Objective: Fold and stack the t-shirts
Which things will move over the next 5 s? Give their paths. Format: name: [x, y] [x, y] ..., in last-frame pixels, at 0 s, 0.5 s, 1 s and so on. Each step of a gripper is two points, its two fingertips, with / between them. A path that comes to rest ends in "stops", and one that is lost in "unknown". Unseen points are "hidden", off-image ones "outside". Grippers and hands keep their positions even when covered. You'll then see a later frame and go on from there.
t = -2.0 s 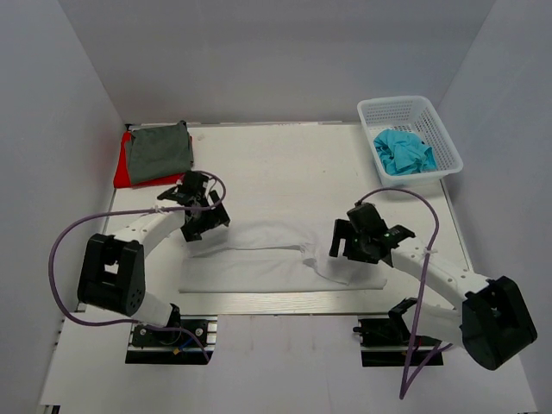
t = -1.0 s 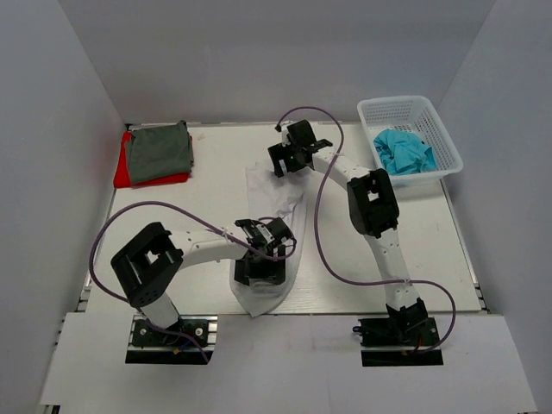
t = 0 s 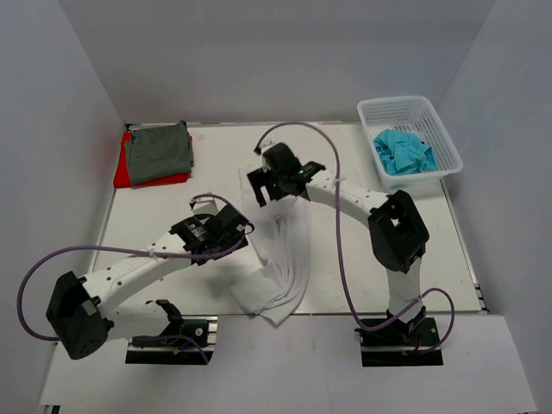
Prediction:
white t-shirt: [276, 246] [275, 240] [278, 202] [277, 201] [277, 201] [277, 201] [277, 196] [277, 179] [276, 173] stops
robot's left gripper: [210, 253]/[238, 241] [208, 242]/[235, 231] [217, 250]/[243, 241] [227, 272]/[249, 267] [244, 275]/[247, 274] [249, 276]/[249, 276] [253, 256]/[253, 256] [254, 207]/[254, 207] [248, 174]/[248, 174] [241, 164]/[257, 160] [231, 170]/[255, 165]
robot's right gripper: [259, 200]/[281, 189] [264, 212]/[287, 205] [264, 173]/[286, 169] [266, 177]/[289, 172] [297, 262]/[319, 261] [308, 275]/[311, 275] [303, 251]/[303, 251] [303, 202]/[303, 202] [303, 175]/[303, 175] [291, 165]/[301, 165] [289, 167]/[310, 167]

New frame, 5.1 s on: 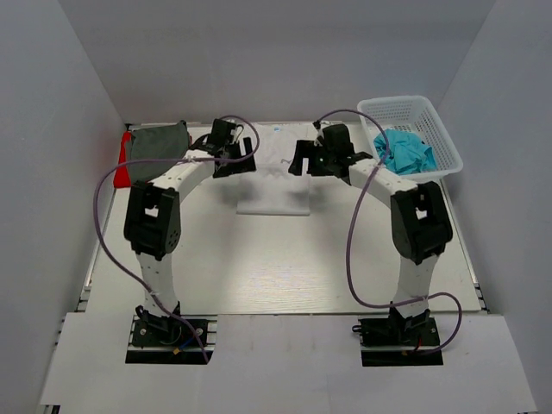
white t-shirt: [274, 171] [274, 171] [275, 170] [276, 175] [279, 203] [280, 207] [282, 204] [281, 195] [279, 190] stops
robot's left gripper: [230, 174]/[254, 170] [232, 213]/[246, 210] [245, 209]/[245, 209] [243, 217]/[243, 217] [247, 235]/[247, 235] [246, 210]/[246, 210] [243, 188]/[243, 188] [241, 174]/[241, 174] [240, 166]/[245, 163] [225, 170]/[249, 161] [235, 192]/[252, 190]
robot's right gripper: [290, 170]/[311, 170] [298, 208]/[317, 211] [302, 212]/[307, 213] [309, 216]/[309, 216] [313, 231]/[313, 231] [322, 210]/[322, 210] [321, 188]/[321, 188] [316, 168]/[316, 168] [308, 163]/[310, 163] [296, 161]/[317, 161] [305, 174]/[327, 173]

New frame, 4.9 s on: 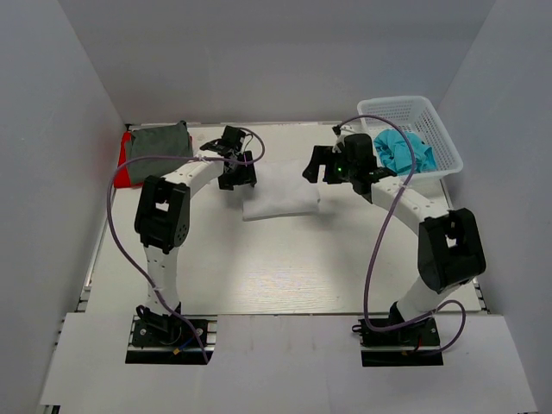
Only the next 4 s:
white t-shirt: [279, 190] [279, 188] [257, 177] [226, 162] [200, 150] [188, 144] [176, 143] [169, 145] [164, 150]
robot's left gripper: [233, 189]/[252, 185] [248, 189]/[250, 189] [231, 175]/[231, 175] [202, 139]/[202, 139] [175, 126]/[175, 126] [171, 115]/[171, 115] [146, 126]/[146, 126] [130, 139]/[130, 139] [110, 154]/[134, 145]
robot's right gripper: [304, 173]/[326, 173] [312, 177]/[335, 176] [317, 193]/[340, 193] [318, 199]/[340, 199] [317, 199]/[340, 199] [315, 200]/[338, 200] [310, 196]/[332, 196] [306, 190]/[328, 190] [306, 192]/[327, 192]

